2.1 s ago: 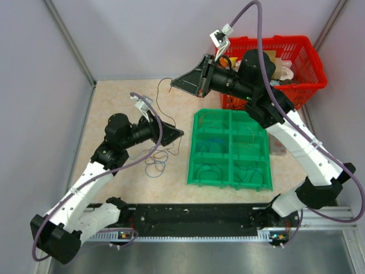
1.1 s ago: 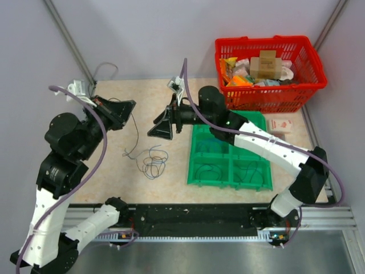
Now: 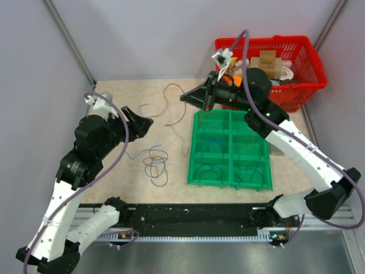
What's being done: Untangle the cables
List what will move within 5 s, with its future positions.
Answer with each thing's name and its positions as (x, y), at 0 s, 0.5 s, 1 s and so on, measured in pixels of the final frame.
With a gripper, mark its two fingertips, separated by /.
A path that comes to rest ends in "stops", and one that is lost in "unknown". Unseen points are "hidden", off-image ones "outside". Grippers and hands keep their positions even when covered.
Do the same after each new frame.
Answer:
dark brown cable: (167, 106) (208, 94) (232, 105) (241, 113) (216, 94) (229, 100) (235, 94) (239, 91) (242, 93) (243, 110) (242, 115)
robot's left gripper: (139, 123)/(152, 119) (148, 146)/(160, 142) (153, 147)/(165, 143) (154, 146)/(165, 143) (153, 146)/(165, 143) (153, 146)/(164, 143) (154, 147)/(165, 143) (154, 147)/(165, 143) (154, 147)/(165, 143) (155, 147)/(166, 144) (152, 150)/(163, 146)
robot's right gripper: (180, 98)/(180, 98) (219, 77)/(219, 77) (244, 83)/(244, 83) (242, 86)/(242, 86) (227, 68)/(227, 68) (245, 87)/(245, 87) (245, 81)/(245, 81) (246, 74)/(246, 74) (251, 73)/(251, 73) (255, 87)/(255, 87) (251, 111)/(251, 111)

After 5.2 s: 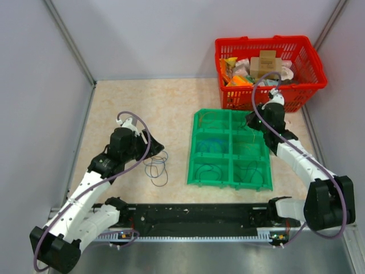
dark brown cable: (156, 169) (156, 169) (156, 169) (156, 169) (156, 169) (156, 169) (160, 170) (183, 140) (234, 112) (243, 113) (243, 120)
robot's left gripper: (152, 151)/(163, 146) (149, 155)/(162, 149) (143, 160)/(156, 153) (138, 166)/(148, 158) (139, 164)/(147, 154) (140, 160)/(147, 149) (139, 155)/(142, 149) (133, 153)/(133, 153) (131, 148)/(131, 148) (138, 143)/(141, 140) (146, 157)/(155, 154)
robot's right gripper: (247, 117)/(247, 117) (245, 120)/(245, 120) (239, 119)/(252, 122) (177, 129)/(189, 124) (161, 163)/(167, 161) (162, 166)/(167, 164) (164, 162)/(164, 162) (198, 98)/(198, 98) (254, 76)/(254, 76) (255, 109)/(255, 109) (254, 118)/(254, 118)

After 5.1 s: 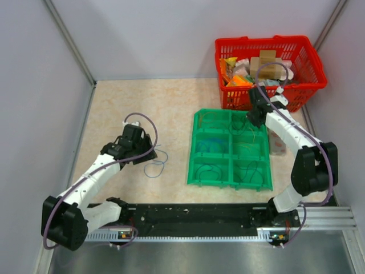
robot's left gripper: (146, 159)/(156, 156) (150, 164)/(163, 161) (150, 163)/(164, 161) (151, 162)/(165, 160) (152, 162)/(166, 160) (152, 162)/(166, 160) (146, 162)/(161, 160) (149, 162)/(161, 161) (154, 165)/(154, 165) (139, 158)/(151, 154) (109, 155)/(118, 148)
robot's right gripper: (253, 120)/(253, 120) (259, 121)/(259, 121) (251, 114)/(261, 122) (251, 130)/(259, 134) (255, 133)/(255, 133) (247, 143)/(247, 143) (238, 142)/(250, 144) (226, 142)/(238, 140) (211, 144)/(222, 141) (171, 153)/(184, 143) (155, 157)/(164, 144)

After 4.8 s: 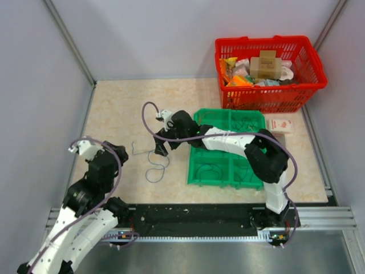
blue cable: (154, 163) (153, 163) (151, 162) (152, 162) (164, 142) (197, 126) (209, 141) (210, 143) stops
robot's left gripper: (114, 154)/(123, 147) (108, 155)/(117, 148) (107, 154)/(116, 147) (104, 153)/(113, 146) (104, 153)/(114, 146) (111, 149)/(120, 142) (117, 146)/(128, 140) (124, 146)/(135, 140) (125, 146)/(136, 140) (130, 146)/(142, 141) (138, 147)/(150, 142)
robot's right gripper: (155, 152)/(167, 141) (157, 167)/(164, 153) (157, 169)/(162, 158) (164, 158)/(164, 158) (173, 133)/(173, 133) (206, 118)/(206, 118) (217, 130)/(217, 130) (222, 144)/(222, 144) (214, 138)/(214, 138) (221, 143)/(221, 143) (216, 135)/(221, 133)

